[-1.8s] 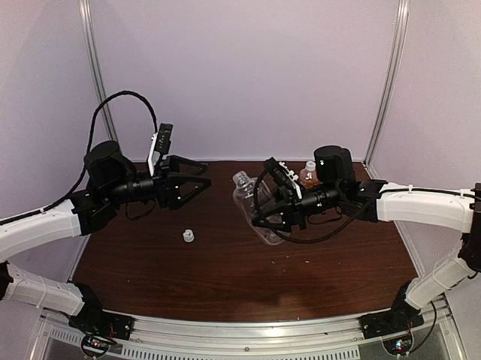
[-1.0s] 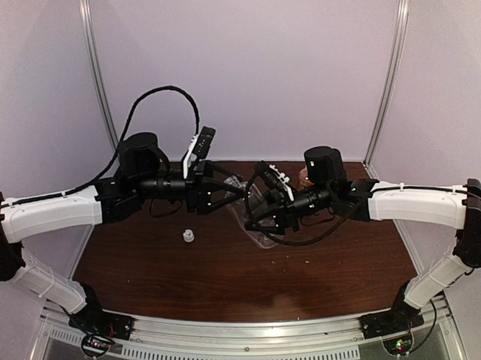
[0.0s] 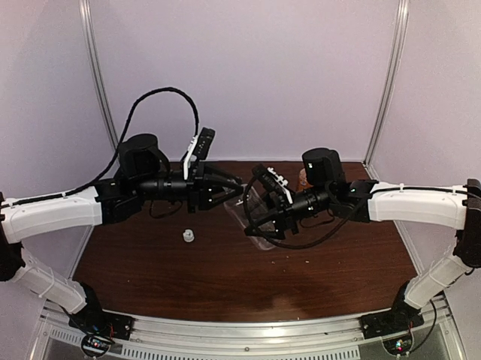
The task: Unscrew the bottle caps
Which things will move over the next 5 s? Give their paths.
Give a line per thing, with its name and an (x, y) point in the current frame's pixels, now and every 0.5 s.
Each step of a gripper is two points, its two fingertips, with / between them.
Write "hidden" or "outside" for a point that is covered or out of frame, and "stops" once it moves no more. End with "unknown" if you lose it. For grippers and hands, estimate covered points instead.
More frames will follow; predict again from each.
clear empty plastic bottle: (250, 215) (236, 210) (208, 197) (192, 195) (192, 198) stops
robot's left gripper: (241, 183)/(242, 190) (231, 180)/(233, 187) (193, 170)/(201, 174) (187, 174)/(195, 177) (191, 176)/(199, 179) (189, 179)/(197, 182) (179, 177)/(202, 184) (162, 156)/(190, 162) (158, 154)/(185, 158) (160, 158)/(186, 163) (160, 158)/(187, 163)
robot's right gripper: (246, 231)/(243, 217) (245, 233)/(247, 211) (259, 205)/(274, 184) (265, 200)/(284, 182) (271, 199)/(290, 183) (272, 198)/(291, 182) (281, 187)/(305, 175) (302, 156)/(331, 152) (305, 166)/(325, 164) (302, 167)/(316, 165) (303, 168)/(314, 167)

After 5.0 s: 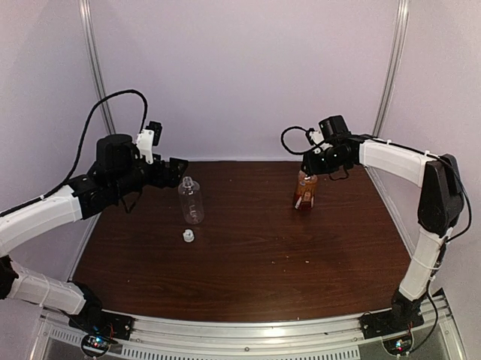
orange-labelled bottle: (305, 188) (304, 188) (280, 192) (253, 201) (240, 201) (238, 200) (237, 199) (241, 200) (245, 197) stops
white cap of orange-labelled bottle: (310, 166) (310, 167) (292, 168) (268, 171) (259, 170) (257, 169) (256, 169) (256, 168) (254, 160) stops
robot's left gripper: (160, 158)/(187, 163) (164, 161)/(189, 166) (184, 164)/(204, 175) (220, 184)/(235, 210) (231, 185)/(244, 212) (234, 186)/(246, 208) (236, 190)/(245, 205) (240, 191)/(248, 206) (245, 188)/(252, 202) (247, 191)/(254, 204) (248, 192)/(254, 204)
robot's right gripper: (303, 168)/(314, 167) (305, 168)/(312, 167) (289, 170)/(296, 168) (262, 173)/(268, 172) (251, 174)/(256, 173) (247, 172)/(253, 170) (247, 172)/(253, 171) (244, 168)/(259, 164) (249, 159)/(260, 154) (250, 160)/(257, 157) (250, 161)/(255, 158)

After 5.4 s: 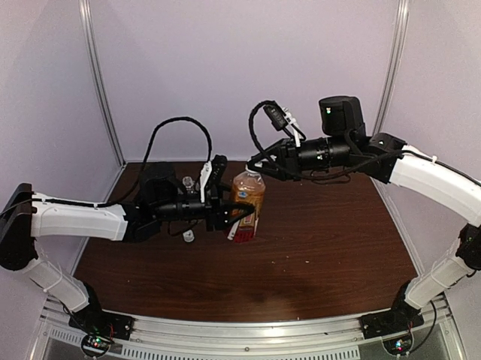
orange-labelled bottle: (247, 204) (247, 216) (243, 208) (243, 187) (244, 182) (245, 183) (245, 185) (246, 193) (247, 203) (244, 196) (241, 192)
white cap of orange-labelled bottle: (253, 166) (254, 177) (250, 167) (247, 147) (249, 140) (250, 142) (250, 144) (250, 152) (250, 161) (247, 156) (246, 153)
robot's left gripper: (249, 197)/(253, 210) (253, 209)/(250, 224) (249, 201)/(247, 216) (245, 180)/(250, 192) (246, 173)/(253, 184) (246, 174)/(253, 185) (246, 176)/(253, 186) (250, 183)/(253, 196) (253, 194)/(253, 208) (244, 187)/(250, 198) (240, 184)/(248, 195)
robot's right gripper: (248, 166)/(251, 162) (252, 181)/(249, 173) (250, 178)/(248, 162) (249, 123)/(263, 117) (237, 138)/(250, 134) (240, 138)/(246, 136) (239, 140)/(244, 138) (239, 152)/(239, 146) (244, 164)/(240, 158) (234, 148)/(238, 138) (236, 143)/(252, 138)

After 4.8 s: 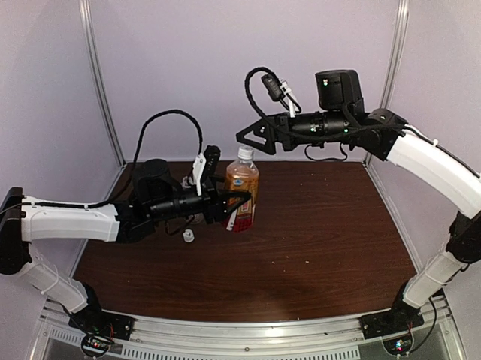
orange-labelled bottle: (241, 192) (240, 193) (238, 192) (240, 196) (243, 200) (246, 205) (245, 199) (245, 197) (243, 196) stops
white cap of orange-labelled bottle: (246, 153) (245, 154) (245, 152) (247, 155) (248, 159) (250, 163) (251, 159) stops
robot's left gripper: (241, 184)/(249, 195) (239, 186)/(248, 196) (238, 184)/(247, 195) (238, 186)/(246, 196) (244, 187)/(249, 199) (251, 195)/(251, 209) (248, 191)/(252, 204) (246, 188)/(251, 200) (243, 189)/(250, 200) stops
robot's right gripper: (237, 138)/(253, 132) (237, 146)/(250, 143) (235, 150)/(243, 148) (235, 152)/(241, 150) (237, 156)/(239, 151) (245, 166)/(242, 159) (245, 158)/(246, 144) (247, 136)/(261, 132) (237, 146)/(252, 143) (237, 152)/(248, 150) (239, 156)/(246, 154)

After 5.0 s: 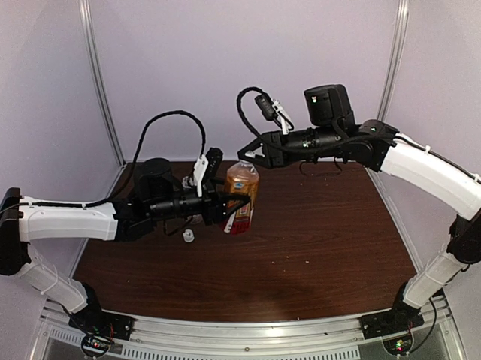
orange-labelled bottle: (240, 195) (241, 197) (243, 203) (246, 204) (244, 195) (241, 189) (239, 189) (239, 192) (240, 198) (244, 209) (245, 205)
white cap of orange-labelled bottle: (248, 157) (249, 158) (250, 162) (252, 162) (250, 154) (247, 150) (245, 151) (246, 153) (248, 158) (251, 167) (254, 165)
robot's left gripper: (240, 188)/(248, 198) (241, 189)/(248, 200) (248, 195)/(249, 209) (253, 199)/(250, 214) (247, 182)/(251, 195) (240, 179)/(248, 190) (237, 181)/(246, 192) (236, 183)/(245, 193) (244, 190)/(248, 203) (253, 207)/(248, 221) (252, 196)/(252, 210)
robot's right gripper: (239, 156)/(246, 154) (239, 158)/(245, 156) (243, 165)/(243, 159) (247, 170)/(244, 162) (240, 153)/(249, 141) (239, 137)/(255, 135) (235, 145)/(247, 144) (237, 148)/(243, 147) (238, 157)/(240, 152) (248, 172)/(242, 165) (249, 162)/(249, 143)

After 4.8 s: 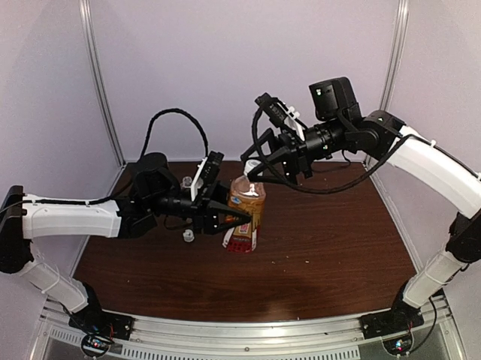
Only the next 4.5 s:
orange-labelled bottle: (245, 210) (246, 200) (238, 193) (234, 192) (234, 191) (234, 192) (236, 193) (239, 194) (242, 202) (241, 198)
white cap of orange-labelled bottle: (253, 168) (255, 162) (247, 157) (245, 155) (245, 155) (245, 155) (246, 156) (247, 155) (250, 163) (251, 159)
robot's left gripper: (253, 203)/(250, 218) (248, 193)/(252, 206) (238, 187)/(246, 198) (233, 184)/(242, 195) (233, 185)/(242, 196) (233, 185)/(242, 196) (233, 186)/(242, 197) (240, 186)/(246, 199) (247, 195)/(247, 211) (243, 190)/(247, 204)
robot's right gripper: (250, 177)/(243, 159) (246, 139)/(258, 129) (233, 146)/(254, 143) (235, 155)/(249, 153) (235, 154)/(249, 152) (236, 152)/(247, 151) (237, 154)/(243, 153) (241, 156)/(242, 151) (247, 168)/(243, 160) (244, 166)/(242, 151)

